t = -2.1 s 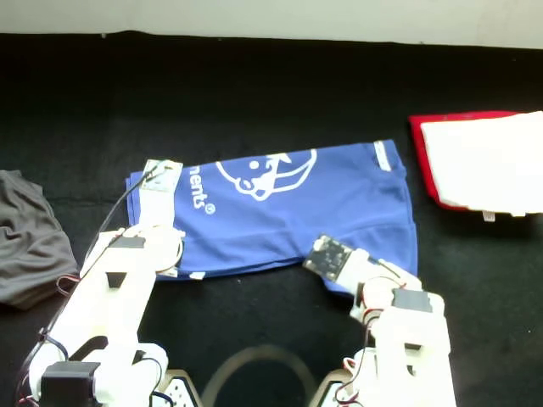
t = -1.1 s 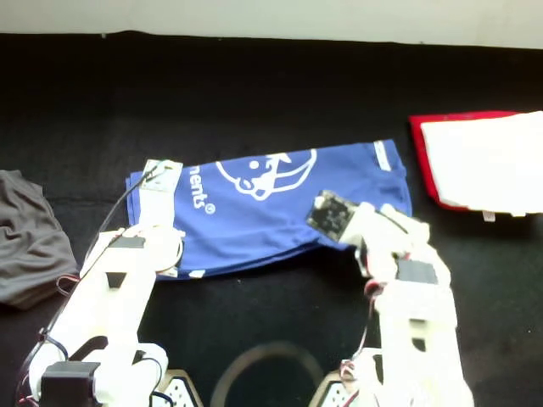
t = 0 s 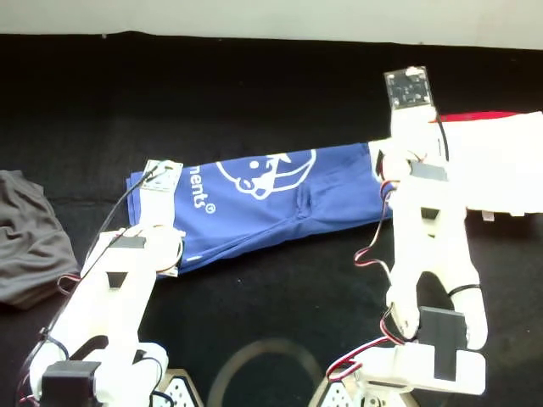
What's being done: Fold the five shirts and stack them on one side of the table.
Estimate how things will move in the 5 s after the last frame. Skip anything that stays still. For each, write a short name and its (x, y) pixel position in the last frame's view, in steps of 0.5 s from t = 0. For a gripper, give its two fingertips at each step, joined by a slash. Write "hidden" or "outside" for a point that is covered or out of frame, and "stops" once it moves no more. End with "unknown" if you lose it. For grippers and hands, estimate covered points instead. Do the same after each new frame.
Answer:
blue printed shirt: (259, 206) (259, 206) (259, 206) (259, 206) (259, 206) (259, 206) (259, 206) (259, 206) (259, 206) (246, 204) (216, 204)
left gripper: (166, 262)/(155, 260) (166, 262)/(155, 260) (166, 262)/(155, 260) (166, 262)/(155, 260) (166, 262)/(155, 260) (162, 251)/(145, 249) (152, 225)/(118, 222) (146, 226)/(117, 226) (150, 234)/(126, 231) (129, 223)/(123, 222) (105, 199)/(99, 199)
right gripper: (387, 175)/(406, 172) (382, 188)/(406, 185) (379, 206)/(406, 204) (374, 204)/(397, 203) (369, 202)/(387, 202) (374, 200)/(392, 199) (386, 198)/(409, 198) (389, 254)/(409, 257) (375, 287)/(392, 289) stops

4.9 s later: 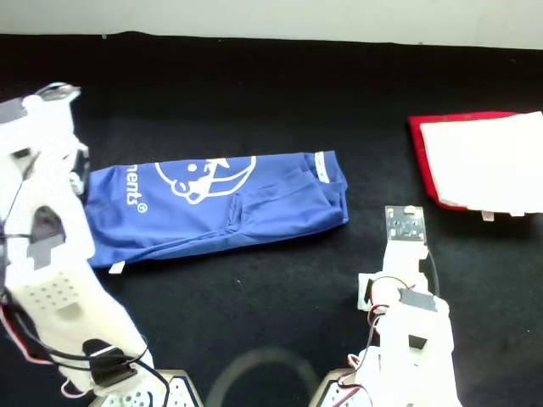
blue printed shirt: (210, 204) (240, 201) (259, 201) (277, 201) (277, 202) (277, 203) (277, 203) (278, 204) stops
left gripper: (83, 203)/(77, 203) (193, 185)/(187, 183) (255, 185)/(249, 182) (316, 185)/(311, 181) (264, 190)/(258, 188) (259, 192)/(253, 189) (265, 192)/(259, 190) (277, 192)/(271, 189) (290, 192)/(284, 188) (295, 190)/(289, 186) (268, 181)/(261, 178)
right gripper: (373, 289)/(390, 291) (375, 288)/(392, 291) (380, 287)/(397, 291) (384, 287)/(402, 291) (384, 287)/(402, 291) (387, 289)/(405, 294) (391, 291)/(409, 298) stops

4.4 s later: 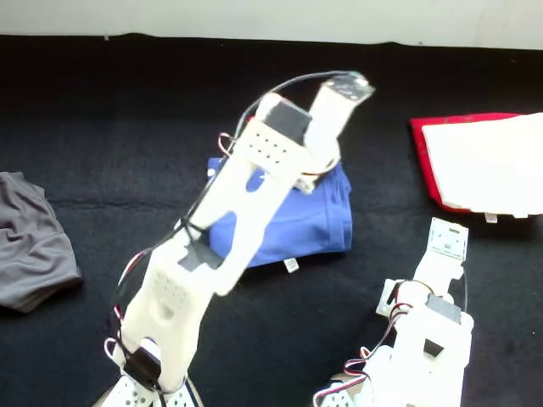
left gripper: (300, 192)/(294, 187) (274, 183)/(267, 180) (247, 175)/(240, 172) (221, 166)/(212, 165) (195, 170)/(185, 169) (164, 215)/(154, 214) (152, 245)/(141, 243) stops
right gripper: (392, 292)/(410, 298) (392, 292)/(410, 298) (392, 292)/(410, 298) (392, 292)/(410, 298) (392, 292)/(410, 298) (392, 292)/(410, 298) (384, 272)/(404, 275) (370, 239)/(395, 236) (348, 193)/(373, 189) (330, 164)/(352, 161) (325, 164)/(346, 161)

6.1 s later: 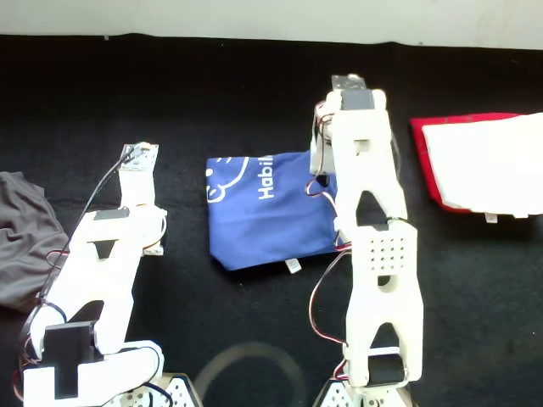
blue printed shirt: (280, 206) (281, 205) (282, 204) (283, 203) (283, 203) (283, 203) (326, 185) (381, 163) (435, 142) (478, 163) (487, 159)
right gripper: (323, 186)/(347, 181) (324, 184)/(347, 180) (326, 182)/(348, 178) (323, 182)/(344, 179) (308, 191)/(330, 186) (319, 197)/(332, 193) (362, 180)/(373, 178) (415, 156)/(423, 157) (467, 133)/(473, 136) (523, 156)/(529, 160) (532, 163)/(538, 167)

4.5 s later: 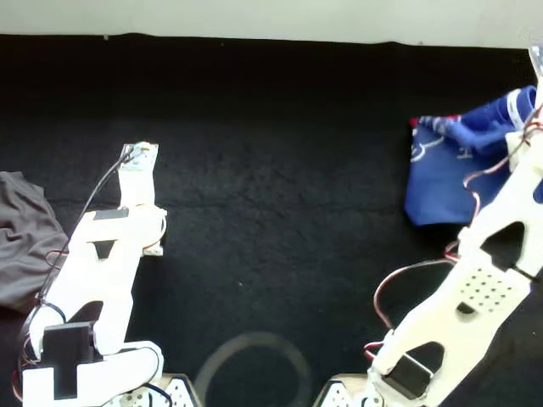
blue printed shirt: (478, 163) (487, 159) (491, 165) (490, 165) (490, 165) (490, 165) (490, 165) stops
right gripper: (523, 156)/(529, 160) (532, 163)/(538, 167) (528, 176)/(535, 180) (519, 165)/(538, 174) outside outside outside (497, 185)/(528, 194) (502, 175)/(530, 184) (510, 158)/(534, 168) (516, 144)/(537, 155)

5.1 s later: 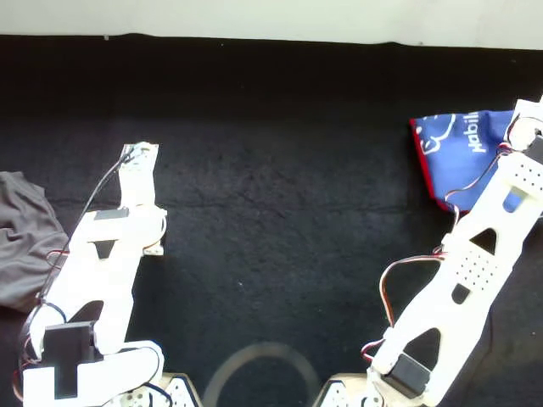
blue printed shirt: (487, 161) (487, 161) (487, 161) (488, 161) (496, 163) stops
right gripper: (517, 142)/(537, 153) (505, 140)/(523, 150) (500, 149)/(514, 157) (506, 167)/(515, 173) (511, 183)/(519, 189) (524, 170)/(532, 176) (520, 142)/(530, 150) (504, 166)/(513, 175) (507, 174)/(516, 183) (513, 177)/(522, 185) (528, 162)/(537, 170)

